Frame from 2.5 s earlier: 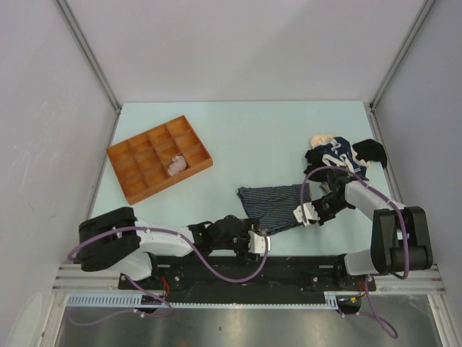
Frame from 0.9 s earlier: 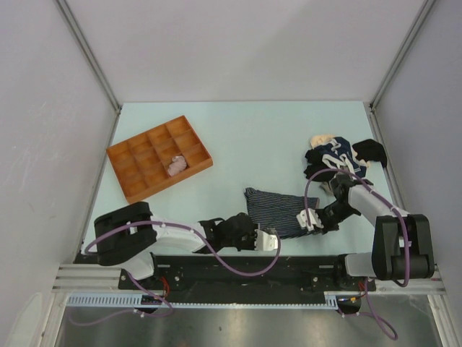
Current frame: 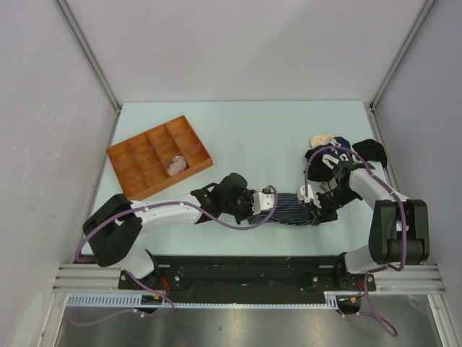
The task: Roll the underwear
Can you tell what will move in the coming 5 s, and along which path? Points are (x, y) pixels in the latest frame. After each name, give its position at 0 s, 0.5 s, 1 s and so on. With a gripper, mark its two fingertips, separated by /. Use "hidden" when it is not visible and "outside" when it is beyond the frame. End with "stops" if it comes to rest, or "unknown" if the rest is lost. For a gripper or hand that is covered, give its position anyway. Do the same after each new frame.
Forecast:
dark striped underwear: (282, 209) (283, 211) (284, 213) (283, 209) (282, 203) (280, 203) (276, 206) (276, 204) (276, 202) (276, 200) (275, 197)
robot's left gripper: (259, 216)/(259, 216) (257, 227)/(257, 227) (260, 220)/(260, 220) (261, 204)/(261, 204) (261, 196)/(261, 196) (258, 195)/(258, 195) (252, 201)/(252, 201) (255, 196)/(255, 196) (256, 192)/(256, 192) (255, 188)/(255, 188) (256, 184)/(256, 184)
robot's right gripper: (312, 223)/(311, 223) (312, 231)/(312, 230) (314, 230)/(313, 230) (314, 221)/(314, 220) (313, 213)/(313, 213) (312, 211)/(312, 210) (305, 220)/(305, 220) (305, 219)/(305, 219) (307, 213)/(307, 213) stops

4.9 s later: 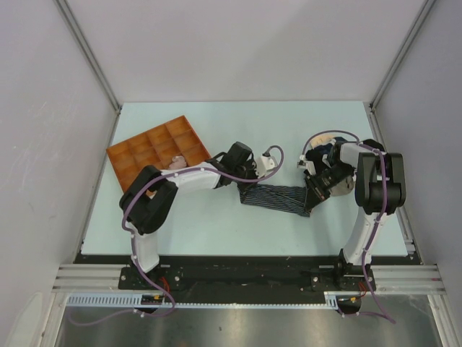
dark striped underwear: (275, 198) (274, 195) (273, 193) (273, 193) (275, 193) (276, 194) (274, 198) (275, 200) (277, 203) (278, 207) (277, 213)
robot's left gripper: (256, 185)/(256, 185) (254, 186)/(254, 186) (254, 186)/(254, 186) (254, 186)/(254, 186) (254, 186)/(254, 186) (253, 186)/(253, 186) (250, 188)/(250, 188) (248, 188)/(248, 188) (251, 192)/(251, 192) (251, 228)/(251, 228) (251, 229)/(251, 229)
robot's right gripper: (305, 211)/(305, 210) (304, 209)/(304, 209) (302, 197)/(302, 196) (302, 191)/(302, 191) (308, 205)/(308, 205) (308, 202)/(308, 201) (306, 214)/(306, 212) (305, 215)/(305, 213) (307, 216)/(307, 215) (313, 229)/(313, 227) (317, 239)/(314, 228)

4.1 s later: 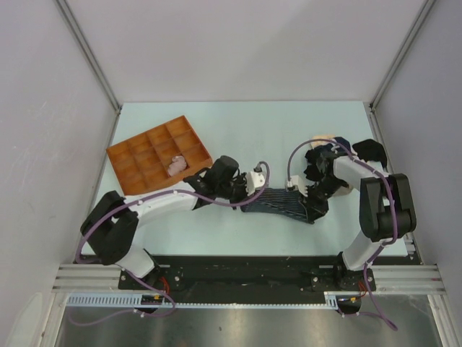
dark striped underwear: (278, 203) (278, 209) (277, 214) stops
robot's left gripper: (253, 200)/(253, 200) (251, 228)/(251, 228) (251, 229)/(251, 229) (250, 228)/(250, 228) (251, 226)/(251, 226) (246, 210)/(250, 227) (259, 213)/(260, 232) (256, 221)/(255, 239) (252, 226)/(251, 244) (251, 231)/(251, 233) (250, 226)/(250, 226)
robot's right gripper: (308, 222)/(308, 220) (313, 230)/(313, 227) (317, 229)/(314, 218) (308, 211)/(308, 209) (309, 221)/(309, 219) (310, 220)/(310, 217) (311, 223)/(310, 218) (314, 249)/(310, 233) (310, 246)/(306, 232) (307, 236)/(306, 233) (306, 233)/(306, 231)

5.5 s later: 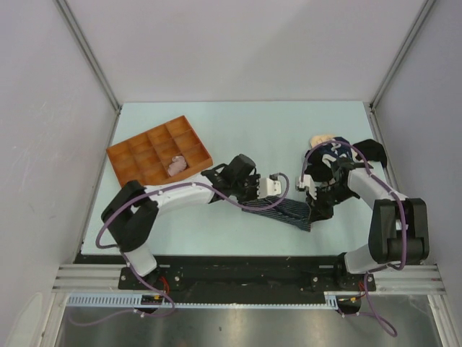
dark striped underwear: (279, 210) (277, 207) (277, 207) (277, 205) (277, 205) (277, 205) (277, 205) (274, 204) (268, 205) (257, 208) (255, 211)
robot's left gripper: (257, 197)/(257, 197) (258, 193)/(258, 193) (256, 190)/(257, 194) (252, 173)/(258, 187) (247, 165)/(258, 178) (232, 195)/(246, 200) (225, 189)/(242, 194) (226, 196)/(242, 200) (213, 182)/(230, 192) (210, 183)/(225, 201) (221, 193)/(234, 212)
robot's right gripper: (308, 220)/(308, 219) (308, 214)/(309, 213) (311, 212)/(312, 209) (315, 206)/(318, 202) (317, 215)/(315, 200) (321, 231)/(314, 214) (316, 229)/(307, 211) (314, 222)/(309, 212) (292, 227)/(290, 224) (271, 238)/(269, 233) (265, 241)/(264, 236)

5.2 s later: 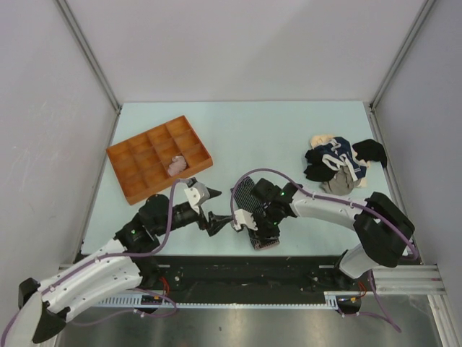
robot's left gripper: (223, 194)/(235, 216) (239, 208)/(246, 233) (259, 238)/(261, 258) (265, 239)/(267, 253) (267, 232)/(271, 252) (241, 197)/(253, 221) (222, 197)/(238, 217) (223, 199)/(239, 220) (225, 202)/(240, 223) (228, 204)/(241, 225) (239, 215)/(245, 238)
robot's right gripper: (261, 245)/(259, 239) (276, 240)/(272, 229) (289, 236)/(281, 221) (287, 236)/(279, 221) (290, 242)/(281, 226) (284, 252)/(269, 235) (275, 252)/(263, 242) (278, 253)/(268, 243) (280, 247)/(269, 237) (272, 242)/(270, 240) (274, 237)/(272, 235)

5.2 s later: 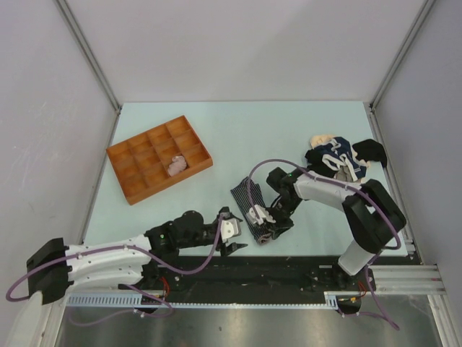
robot's left gripper: (243, 222)/(247, 244) (251, 231)/(254, 249) (260, 225)/(263, 242) (263, 235)/(263, 235) (258, 229)/(258, 229) (256, 222)/(256, 222) (256, 222)/(256, 222) (253, 218)/(256, 221) (229, 199)/(237, 205) (235, 224)/(240, 240) (252, 228)/(256, 245)
robot's right gripper: (273, 238)/(271, 236) (269, 234)/(269, 233) (270, 233)/(270, 232) (271, 232)/(270, 231) (280, 203)/(279, 199) (279, 239)/(270, 226) (270, 233)/(262, 220) (266, 227)/(260, 218) (263, 222)/(260, 218) (266, 232)/(264, 230) (268, 235)/(267, 233)

